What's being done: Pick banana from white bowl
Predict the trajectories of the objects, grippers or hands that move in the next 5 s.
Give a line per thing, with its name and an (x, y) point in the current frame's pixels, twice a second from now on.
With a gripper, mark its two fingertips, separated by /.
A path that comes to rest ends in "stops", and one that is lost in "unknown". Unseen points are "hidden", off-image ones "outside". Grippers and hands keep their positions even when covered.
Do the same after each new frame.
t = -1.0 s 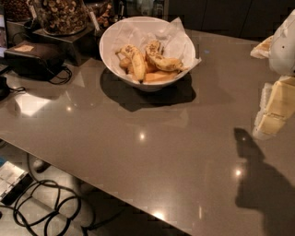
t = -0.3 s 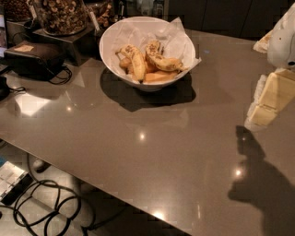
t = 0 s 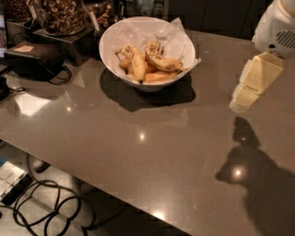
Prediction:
robot gripper: (236, 109)/(254, 41) (220, 98)/(243, 33) (208, 94)/(232, 29) (180, 82)/(205, 20) (162, 75)/(188, 18) (152, 67)/(182, 17) (145, 62)/(177, 21) (143, 64)/(178, 29) (147, 65)/(180, 34) (146, 67)/(178, 37) (143, 69)/(174, 40)

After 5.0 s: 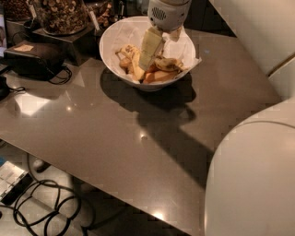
brown-spotted banana: (162, 59) (162, 59) (162, 59) (162, 59) (163, 60) (163, 59) (164, 58) (167, 44) (170, 29) (166, 28) (163, 31)
robot gripper: (143, 69)/(174, 40) (147, 68)/(171, 45) (150, 68)/(172, 48) (151, 69)/(171, 51) (151, 71)/(167, 56) (154, 68)/(167, 56) (158, 66)/(166, 56) (161, 55)/(170, 44) (165, 43)/(173, 33) (160, 42)/(169, 31) (159, 45)/(167, 34)

